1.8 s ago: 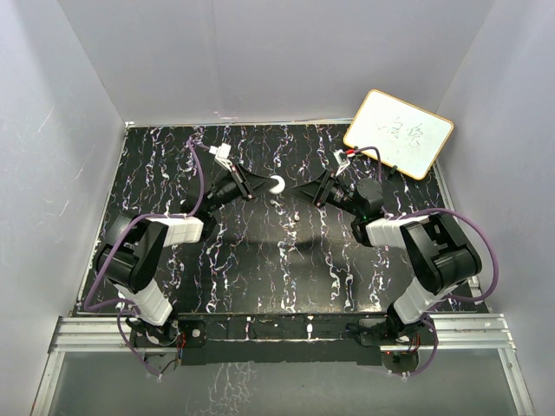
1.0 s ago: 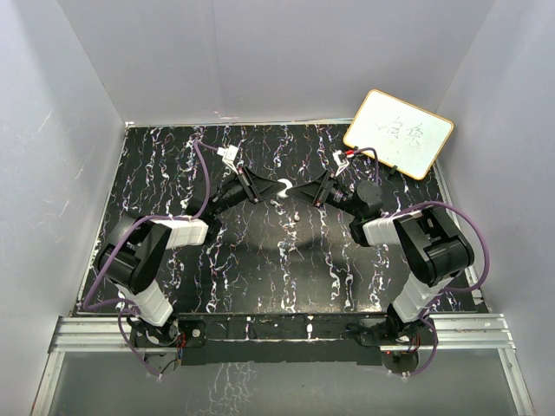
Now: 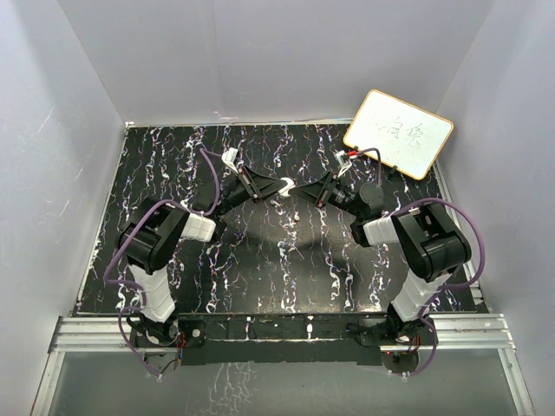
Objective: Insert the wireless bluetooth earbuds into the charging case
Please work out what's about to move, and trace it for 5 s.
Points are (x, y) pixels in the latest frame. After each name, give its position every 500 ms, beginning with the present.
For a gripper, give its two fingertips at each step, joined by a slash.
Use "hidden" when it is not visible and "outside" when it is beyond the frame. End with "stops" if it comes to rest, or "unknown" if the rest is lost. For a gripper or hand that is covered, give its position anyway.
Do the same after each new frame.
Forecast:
robot's right gripper: (288, 192)/(289, 191) (288, 193)/(288, 193) (286, 200)/(287, 199) (286, 203)/(289, 203) (291, 197)/(294, 196) (289, 195)/(291, 195) (286, 192)/(287, 193) stops

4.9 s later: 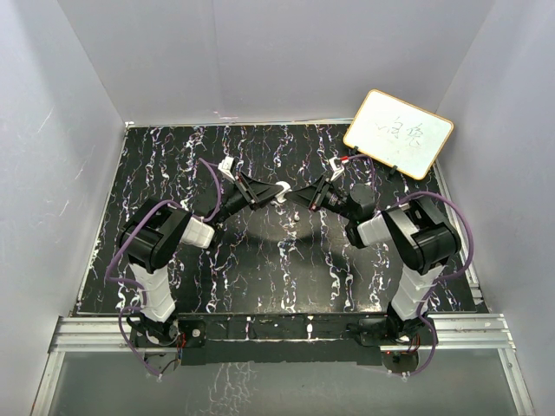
white charging case: (282, 192) (285, 184) (288, 177) (293, 185) (297, 181) (301, 176) (300, 186) (294, 196) (289, 202) stops
robot's left gripper: (284, 190)/(283, 188) (286, 190)/(286, 187) (290, 200)/(290, 198) (286, 199)/(288, 199) (276, 200)/(281, 202) (273, 194)/(278, 201) (273, 194)/(276, 204) (277, 189)/(278, 201) (279, 194)/(277, 206) (281, 196)/(279, 207) (282, 197)/(281, 207)
robot's right gripper: (285, 195)/(286, 195) (289, 192)/(289, 192) (294, 177)/(295, 177) (298, 187)/(299, 187) (301, 180)/(303, 180) (306, 170)/(307, 169) (303, 186)/(305, 184) (298, 193)/(299, 192) (292, 199)/(294, 197) (290, 198)/(291, 197) (288, 200)/(289, 198)

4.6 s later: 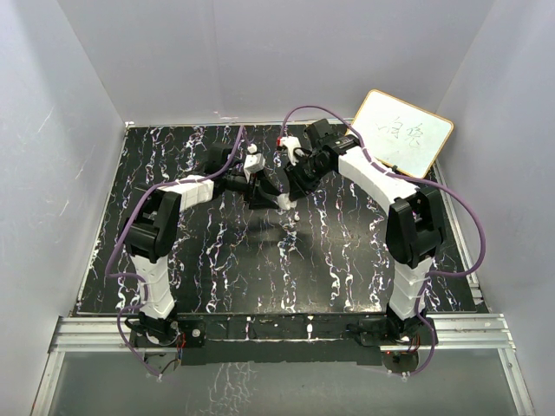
white charging case: (286, 202) (285, 203) (286, 205) (286, 207) (284, 209) (284, 200) (277, 189) stops
robot's left gripper: (281, 196)/(280, 206) (283, 198)/(281, 207) (284, 199)/(282, 203) (283, 202)/(282, 206) (280, 206)/(279, 209) (279, 197)/(280, 200) (272, 190)/(273, 193) stops
robot's right gripper: (289, 198)/(291, 197) (288, 200)/(289, 198) (287, 199)/(289, 198) (286, 203)/(290, 197) (293, 189)/(301, 182) (301, 181)/(310, 176) (300, 174)/(308, 169) (287, 181)/(293, 175) (294, 184)/(303, 182) (281, 184)/(290, 183) (279, 186)/(290, 185)

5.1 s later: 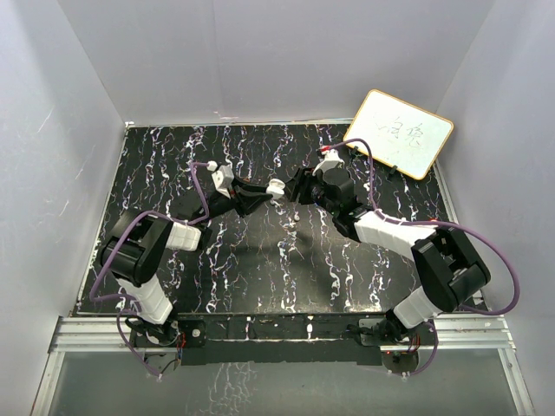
white charging case: (276, 189) (276, 189) (276, 187) (277, 187) (279, 189) (281, 191) (282, 191) (283, 194) (286, 196) (289, 193) (292, 191)
robot's left gripper: (271, 191)/(273, 195) (272, 192)/(273, 196) (271, 188)/(272, 192) (272, 190)/(274, 193) (274, 190)/(275, 194) (277, 194)/(278, 198) (278, 193)/(278, 197) (279, 195)/(280, 199) (281, 199)/(281, 205) (281, 200)/(282, 206) (278, 195)/(280, 202)
robot's right gripper: (280, 186)/(291, 185) (280, 186)/(291, 186) (302, 179)/(311, 179) (291, 187)/(296, 182) (289, 189)/(293, 184) (287, 186)/(289, 183) (287, 186)/(287, 185) (287, 188)/(288, 187) (287, 190)/(287, 189) (290, 183)/(291, 183) (297, 184)/(297, 183)

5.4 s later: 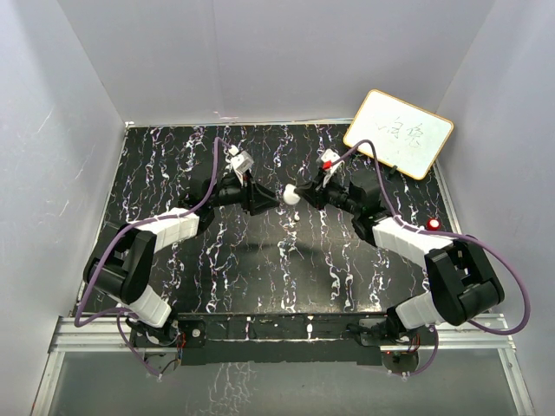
white charging case: (291, 195) (287, 199) (285, 200) (284, 200) (282, 200) (276, 202) (270, 203) (264, 203) (257, 196) stops
robot's left gripper: (277, 196)/(280, 203) (280, 198)/(283, 205) (282, 202)/(285, 209) (284, 204)/(286, 210) (285, 207)/(286, 210) (282, 210)/(283, 213) (281, 217)/(282, 220) (266, 207)/(268, 211) (260, 201)/(263, 205) stops
robot's right gripper: (294, 188)/(295, 188) (291, 193)/(291, 192) (288, 193)/(288, 193) (286, 195)/(286, 194) (286, 195)/(286, 194) (286, 196)/(297, 184) (301, 174)/(317, 168) (298, 187)/(312, 182) (283, 197)/(293, 192) (286, 200)/(295, 196) (287, 201)/(297, 197)

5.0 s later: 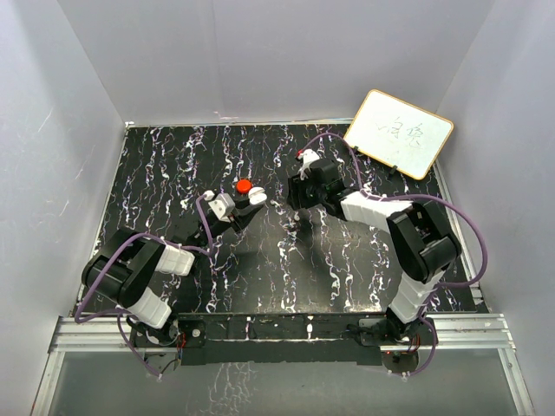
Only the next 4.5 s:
robot's right gripper: (287, 200)/(297, 196) (281, 200)/(289, 196) (275, 198)/(283, 194) (272, 197)/(279, 193) (268, 201)/(274, 197) (267, 202)/(271, 200) (268, 201)/(270, 200) (281, 191)/(282, 190) (295, 178)/(296, 178) (294, 174)/(294, 173)

